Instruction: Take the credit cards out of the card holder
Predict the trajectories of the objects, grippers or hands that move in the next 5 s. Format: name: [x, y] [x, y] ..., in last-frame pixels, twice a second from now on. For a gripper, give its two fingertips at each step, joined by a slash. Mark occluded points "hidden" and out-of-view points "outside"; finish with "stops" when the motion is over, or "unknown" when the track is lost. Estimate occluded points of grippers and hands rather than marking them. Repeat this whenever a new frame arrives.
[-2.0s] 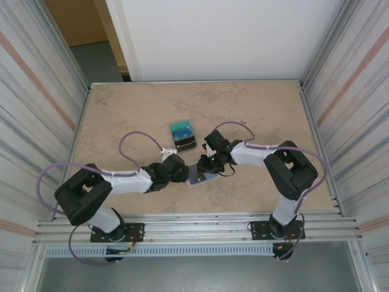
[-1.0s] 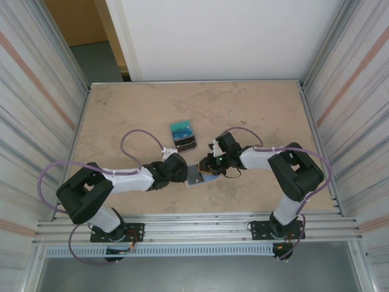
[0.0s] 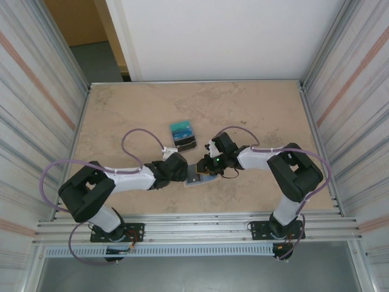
black credit card: [193, 173] [192, 173] [192, 173] [192, 172] [193, 172] [193, 171] [195, 171] [198, 171] stops
robot's left gripper: [162, 165]/[182, 168] [162, 165]/[183, 167] [162, 164]/[183, 167] [161, 165]/[182, 167] [161, 165]/[182, 168] [161, 165]/[182, 168] [161, 165]/[182, 167] [161, 165]/[182, 167] [168, 159]/[189, 162] [173, 162]/[192, 166] [173, 162]/[193, 166]
robot's right gripper: [196, 171]/[199, 172] [195, 172]/[198, 173] [196, 170]/[198, 171] [197, 169]/[198, 170] [197, 168]/[198, 169] [198, 168]/[198, 168] [201, 167]/[201, 168] [205, 168]/[205, 168] [205, 169]/[205, 169] [205, 168]/[206, 168] [204, 166]/[206, 167]

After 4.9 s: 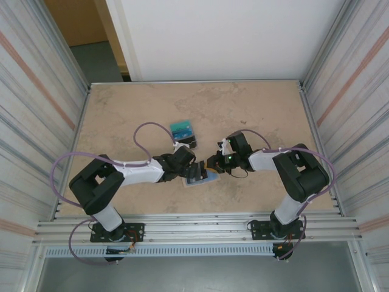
black credit card: [200, 170] [199, 170] [204, 169] [211, 159] [205, 141] [197, 139] [194, 138] [193, 136] [191, 133] [187, 131] [186, 135]
robot's left gripper: [173, 162]/[193, 166] [173, 162]/[193, 166] [173, 162]/[193, 166] [170, 155]/[191, 159] [174, 139]/[191, 140] [186, 134]/[194, 135] [189, 136]/[194, 136] [193, 136]/[193, 136] [186, 131]/[186, 131] stops
robot's right gripper: [205, 167]/[206, 167] [202, 165]/[203, 166] [207, 164]/[207, 165] [214, 156]/[214, 156] [210, 138]/[210, 138] [202, 135]/[202, 135] [198, 134]/[199, 134] [199, 132]/[200, 132] [203, 133]/[210, 134] [215, 138]/[226, 140] [217, 139]/[229, 142]

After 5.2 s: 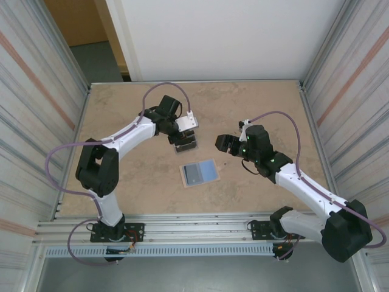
robot's left gripper: [185, 133]/[185, 133] [185, 135]/[185, 135] [185, 137]/[185, 137] [186, 136]/[186, 138] [185, 130]/[188, 137] [166, 119]/[180, 132] [133, 139]/[155, 140] [121, 148]/[143, 143] [123, 151]/[144, 144] stops
robot's right gripper: [217, 139]/[229, 142] [217, 139]/[229, 142] [217, 139]/[229, 142] [217, 139]/[229, 142] [217, 140]/[230, 143] [204, 150]/[218, 148] [194, 165]/[207, 161] [192, 174]/[201, 170] [187, 179]/[197, 174] [186, 181]/[197, 176] [189, 179]/[195, 176]

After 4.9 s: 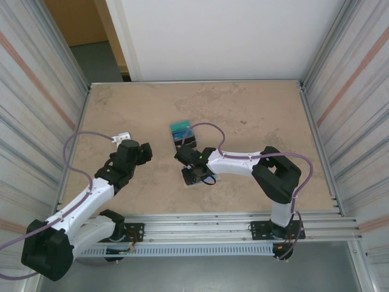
robot's left gripper: [123, 151]/[144, 145] [123, 152]/[145, 145] [124, 151]/[145, 145] [124, 151]/[146, 145] [126, 151]/[148, 145] [135, 152]/[157, 149] [147, 157]/[169, 156] [159, 159]/[180, 161] [164, 164]/[184, 167] [166, 166]/[187, 169] [166, 167]/[186, 170]
robot's right gripper: [189, 179]/[195, 176] [195, 175]/[198, 174] [199, 171]/[205, 169] [205, 168]/[211, 166] [213, 168]/[219, 166] [212, 162]/[213, 162] [207, 169]/[208, 169] [209, 170]/[210, 170] [208, 167]/[211, 167] [201, 165]/[206, 166] [200, 166]/[205, 166]

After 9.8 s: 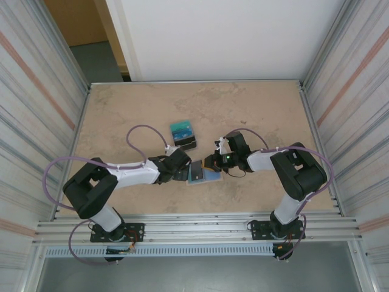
black credit card: [196, 170] [196, 170] [196, 170] [197, 170] [198, 170] [198, 170] [199, 170] [199, 170] [200, 169] [205, 166] [211, 162]
robot's left gripper: [163, 166]/[184, 169] [167, 161]/[188, 164] [169, 163]/[190, 166] stops
robot's right gripper: [202, 165]/[202, 166] [202, 166]/[202, 166] [202, 165]/[203, 166] [202, 165]/[203, 166] [203, 165]/[203, 166] [205, 166]/[205, 166] [206, 166]/[206, 166] [205, 166]/[205, 167] [202, 165]/[203, 166] [205, 164]/[205, 164] [213, 161]/[213, 161]

